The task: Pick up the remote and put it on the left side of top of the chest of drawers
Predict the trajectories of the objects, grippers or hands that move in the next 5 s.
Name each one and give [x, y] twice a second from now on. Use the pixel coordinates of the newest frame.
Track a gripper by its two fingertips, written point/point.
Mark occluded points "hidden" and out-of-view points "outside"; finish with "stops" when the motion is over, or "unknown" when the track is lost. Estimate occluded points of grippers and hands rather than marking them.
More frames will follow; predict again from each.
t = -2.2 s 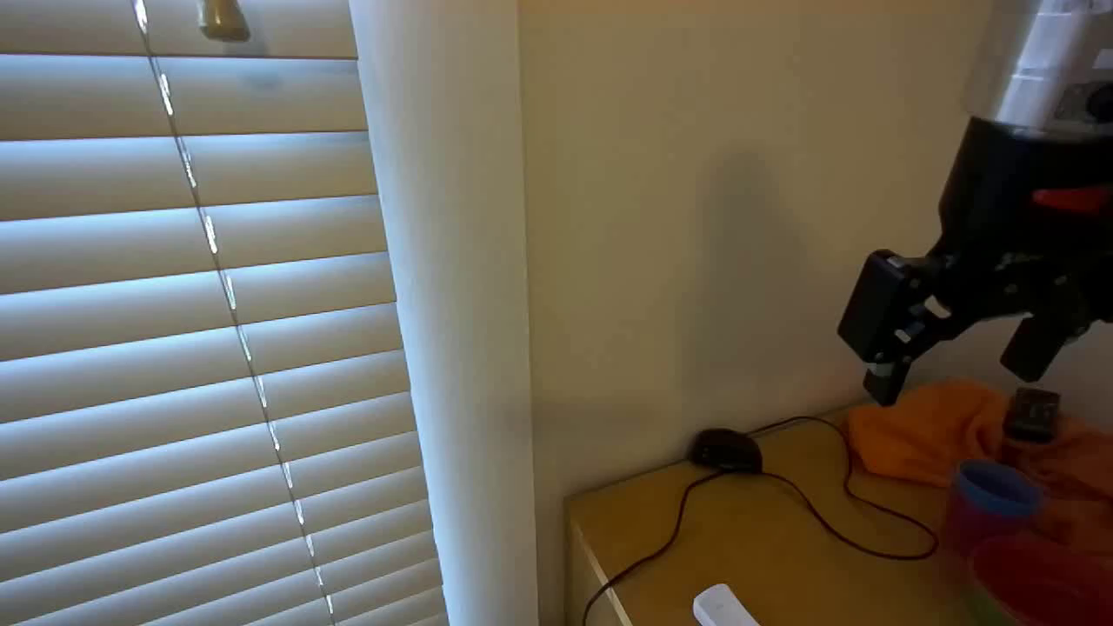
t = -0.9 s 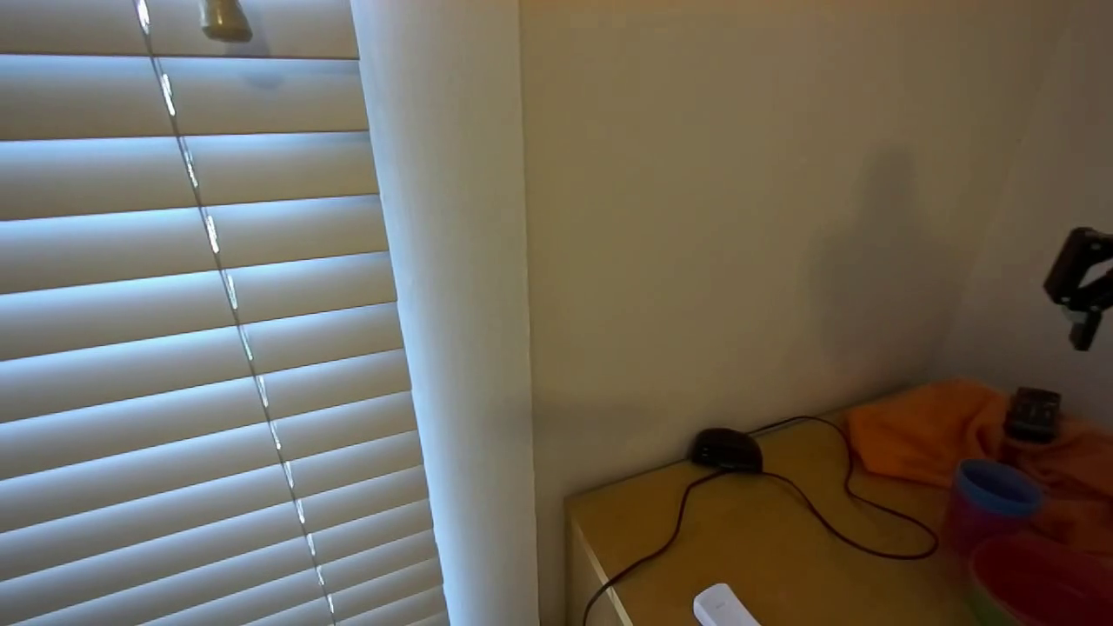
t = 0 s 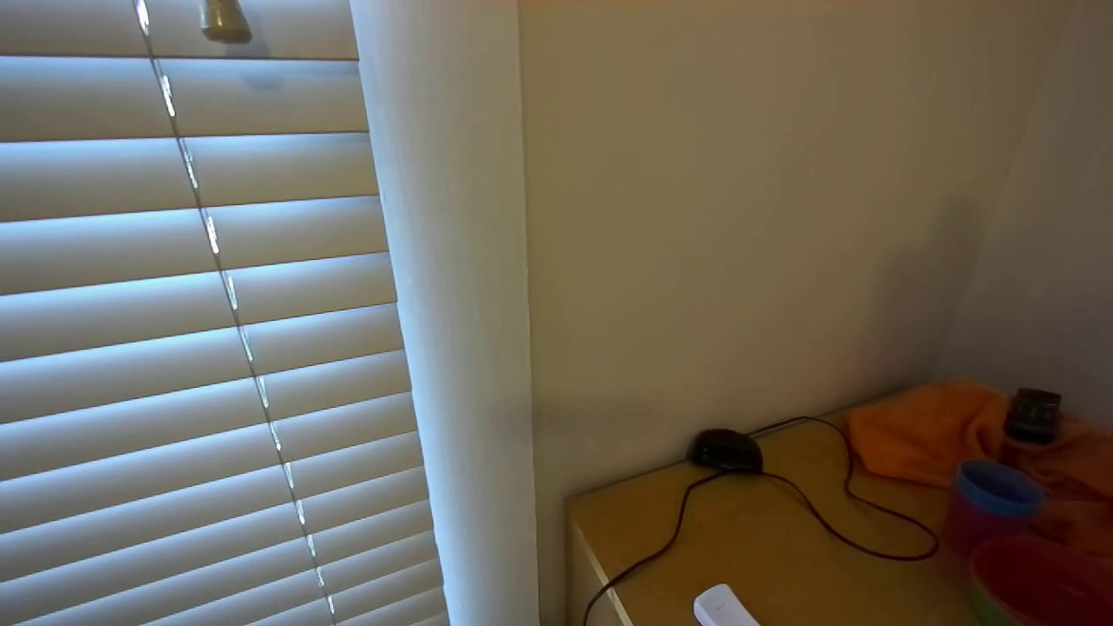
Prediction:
black remote control: [1033, 416] [1033, 416] [1033, 416] [1033, 416] [1033, 416] [1033, 416] [1033, 416] [1038, 411] [1037, 402] [1001, 369] [956, 374]
gripper: outside outside outside outside/[1103, 386] outside/[1061, 378] [1089, 414]/[1008, 390] [1092, 430]/[1013, 408] [1075, 427]/[1027, 415] [1069, 405]/[1023, 393] [1024, 374]/[979, 362] [977, 374]/[931, 361]

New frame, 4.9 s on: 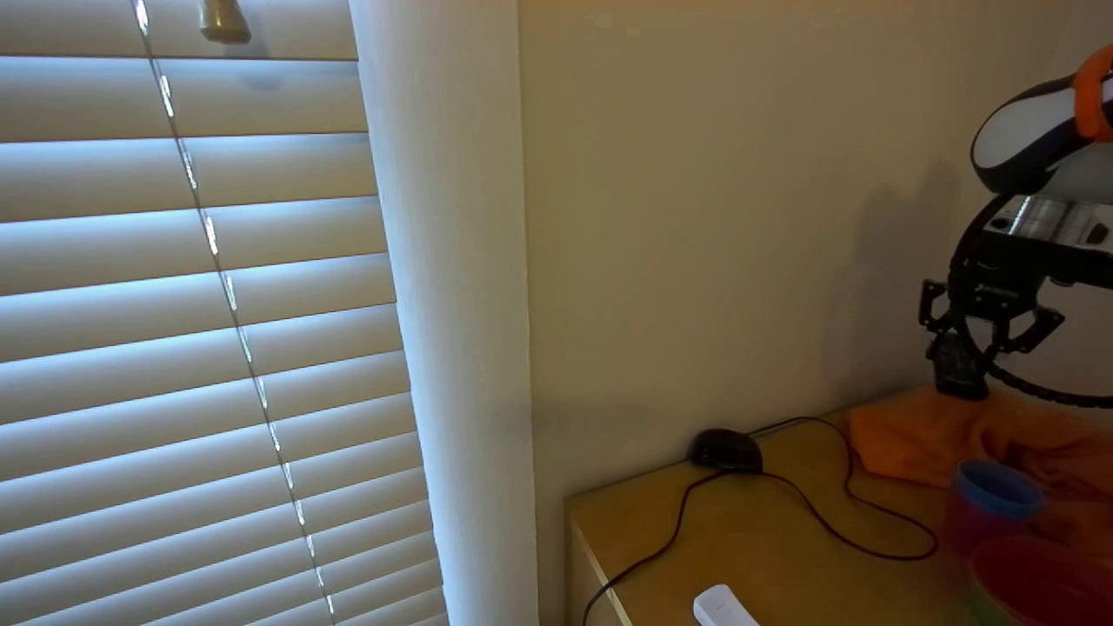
black remote control: [958, 365] [945, 434] [932, 503] [922, 569] [953, 597] [975, 617] [957, 605] [914, 583] [847, 556] [811, 563] [780, 574]
gripper: [982, 372]/[937, 360] [957, 405]/[910, 386] [971, 505]/[912, 481] outside/[907, 610] [967, 617]/[904, 600] outside [997, 608]/outside [958, 586]/[926, 612] [858, 542]/[831, 567] [780, 539]/[754, 560] [781, 567]/[758, 588]

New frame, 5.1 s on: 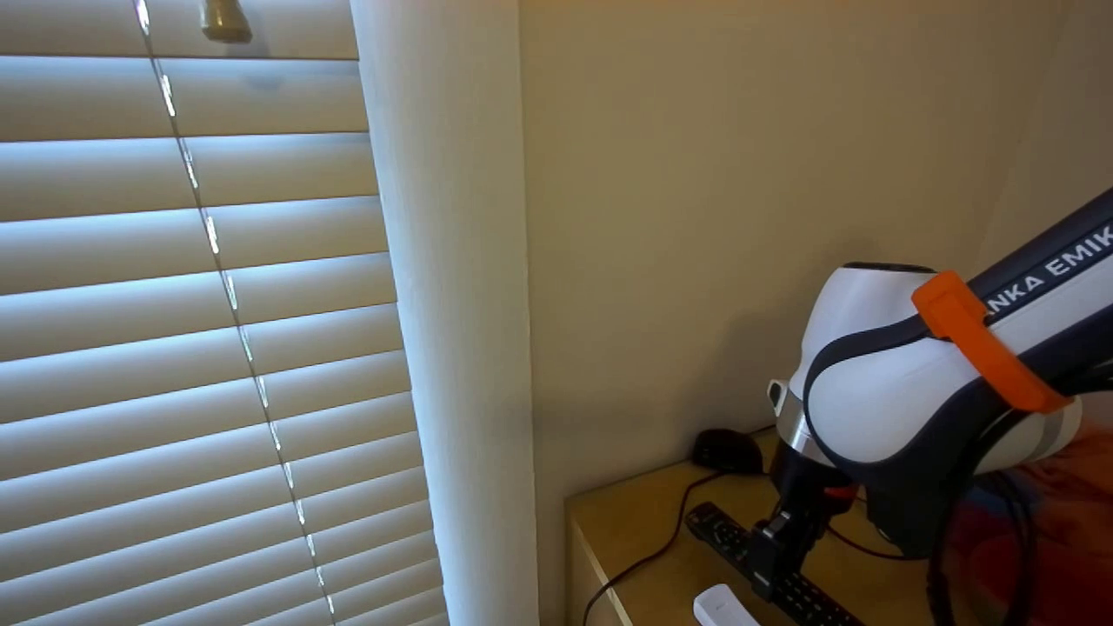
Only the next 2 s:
black remote control: [776, 576] [780, 576] [779, 584] [777, 594] [776, 603]
gripper: [785, 570]/[762, 592] [794, 573]/[770, 594] [786, 577]/[761, 596] [796, 600]/[769, 619] [813, 590]/[763, 614]

